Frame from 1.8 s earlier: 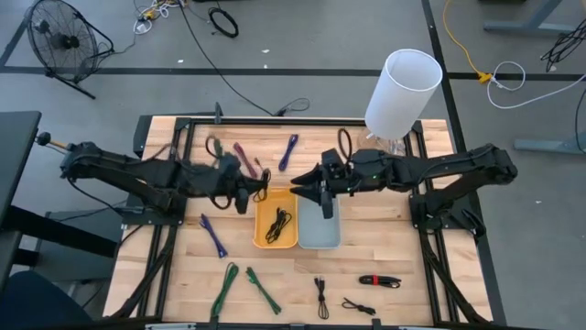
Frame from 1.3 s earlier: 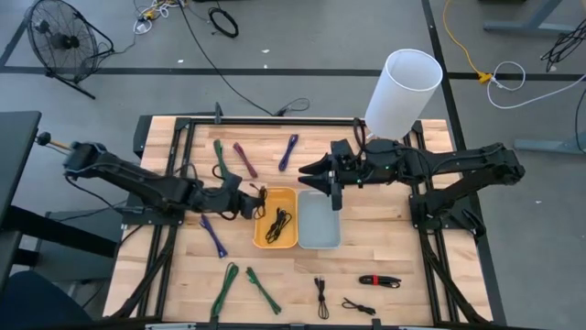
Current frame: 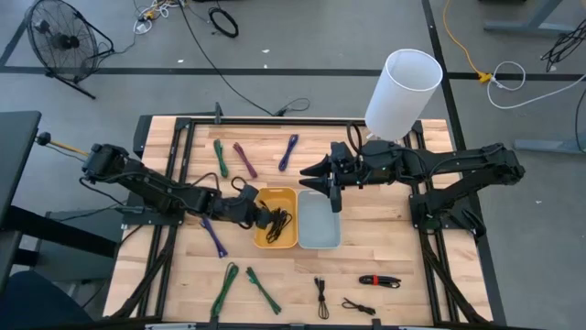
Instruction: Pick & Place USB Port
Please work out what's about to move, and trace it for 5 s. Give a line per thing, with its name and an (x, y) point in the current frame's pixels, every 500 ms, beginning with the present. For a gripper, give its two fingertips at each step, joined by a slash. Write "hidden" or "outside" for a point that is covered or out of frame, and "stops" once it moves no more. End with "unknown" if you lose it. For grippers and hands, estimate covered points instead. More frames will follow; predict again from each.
black cable with red strap: (379, 280) (379, 280) (379, 280) (379, 280) (379, 280) (379, 280) hidden hidden (381, 283) (363, 260) (340, 230)
robot's left gripper: (274, 216)/(280, 218) (274, 191)/(272, 202) (265, 176)/(263, 192) stops
robot's right gripper: (300, 182)/(301, 173) (301, 187)/(302, 179) (301, 187)/(302, 179) (313, 219)/(313, 213) (363, 272)/(367, 266) (379, 293)/(383, 284) (372, 286)/(377, 275) (375, 288)/(380, 277) (378, 284)/(382, 277) (382, 287)/(383, 286) (350, 243)/(351, 242)

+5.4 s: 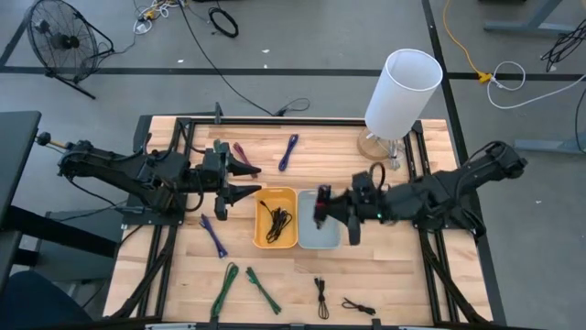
black cable with red strap: (321, 206) (299, 177) (277, 176) (279, 174) (272, 180) (266, 186) (261, 196) (264, 210) (266, 219) stops
robot's left gripper: (262, 171)/(262, 187) (262, 171)/(262, 186) (262, 171)/(262, 186) (276, 173)/(277, 185) (276, 178)/(276, 180) (263, 179)/(264, 180) (259, 208)/(260, 209) (264, 226)/(266, 226) (263, 225)/(269, 225) (272, 217)/(278, 219) (269, 185)/(268, 195)
robot's right gripper: (317, 207)/(318, 205) (294, 177)/(294, 175) (274, 177)/(274, 176) (274, 176)/(274, 175) (274, 180)/(274, 175) (286, 174)/(289, 161) (310, 148)/(313, 137) (315, 146)/(319, 135) (315, 148)/(318, 137) (315, 152)/(319, 141) (317, 160)/(320, 150)

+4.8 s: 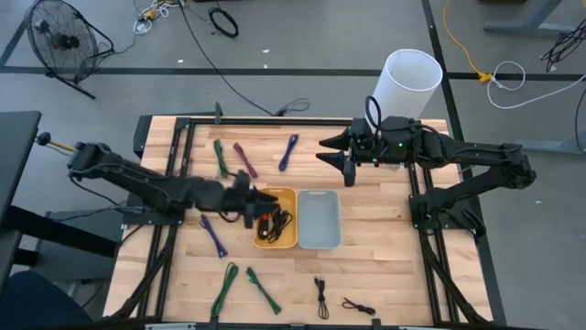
small black USB cable: (358, 306) (358, 306) (358, 306) (358, 306) (358, 306) (358, 306) (358, 306) (358, 306) (357, 303) (329, 234) (302, 182)
robot's left gripper: (279, 199)/(280, 206) (255, 174)/(253, 185) (254, 176)/(253, 187) (255, 185)/(253, 197) (255, 185)/(253, 197) (256, 184)/(253, 196) (256, 184)/(253, 195) (256, 184)/(253, 195) (256, 184)/(253, 195) (255, 183)/(253, 194) (256, 179)/(254, 191)
robot's right gripper: (316, 155)/(319, 144) (321, 194)/(322, 186) (329, 276)/(331, 270) (338, 323)/(343, 318) (358, 310)/(364, 304) (360, 308)/(367, 301) (359, 310)/(365, 303) (364, 308)/(366, 305) (359, 306)/(360, 305) (327, 237)/(327, 237) (298, 188)/(298, 187)

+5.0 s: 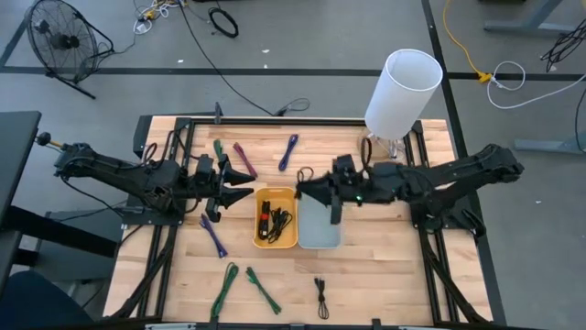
small black USB cable: (302, 182) (289, 178) (282, 176) (281, 174) (281, 171) (274, 170) (262, 175) (262, 195) (268, 211) (270, 214) (272, 218)
robot's left gripper: (256, 179)/(254, 191) (264, 174)/(263, 185) (275, 176)/(273, 186) (281, 180)/(280, 189) (283, 182)/(283, 184) (280, 175)/(280, 177) (261, 187)/(262, 188) (260, 207)/(261, 207) (268, 223)/(270, 223) (267, 222)/(273, 222) (274, 214)/(280, 216)
robot's right gripper: (298, 188)/(298, 187) (280, 181)/(280, 181) (279, 179)/(279, 179) (277, 176)/(277, 175) (277, 177)/(277, 176) (277, 174)/(278, 168) (277, 167)/(279, 161) (277, 169)/(278, 163) stops

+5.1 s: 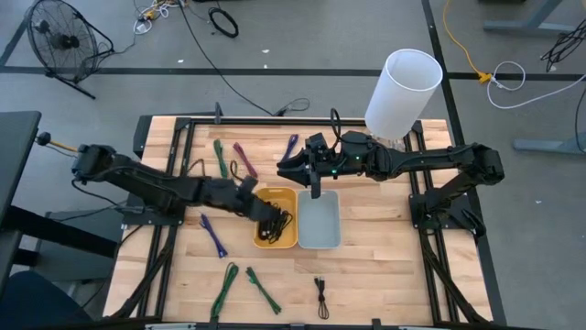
bundled black USB cable: (321, 298) (321, 298) (321, 298) (321, 298) (321, 298) (321, 298) (321, 298) (323, 297) (319, 302) (304, 258) (299, 200)
robot's left gripper: (277, 209)/(281, 213) (265, 175)/(260, 188) (258, 172)/(257, 188) stops
robot's right gripper: (277, 172)/(278, 165) (279, 186)/(278, 179) (287, 232)/(284, 226) (314, 283)/(317, 280) (318, 310)/(323, 307) (319, 310)/(328, 306) (319, 309)/(329, 304) (321, 311)/(330, 307) (325, 311)/(326, 311) (302, 278)/(302, 278) (293, 202)/(293, 202)

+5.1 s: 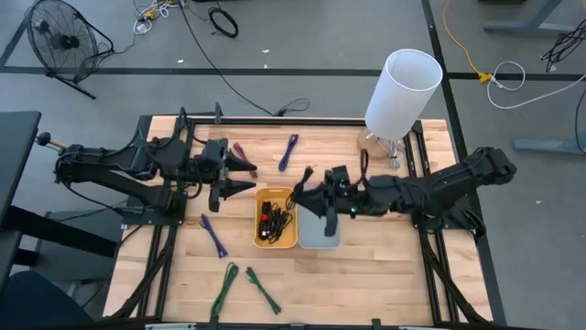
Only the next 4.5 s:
bundled black USB cable: (299, 189) (294, 176) (294, 180) (293, 182) (292, 182) (283, 188) (271, 195) (269, 207) (269, 215) (273, 221)
robot's left gripper: (257, 168)/(256, 184) (268, 160)/(268, 175) (290, 163)/(291, 176) (301, 171)/(301, 182) (301, 176)/(301, 178) (290, 174)/(290, 176) (275, 191)/(276, 192) (268, 204)/(269, 204) (274, 212)/(277, 212) (273, 207)/(281, 207)
robot's right gripper: (291, 196)/(291, 196) (286, 185)/(286, 185) (287, 188)/(287, 188) (288, 192)/(288, 192) (288, 193)/(288, 191) (290, 197)/(291, 188) (310, 182)/(311, 173) (317, 174)/(319, 164) stops

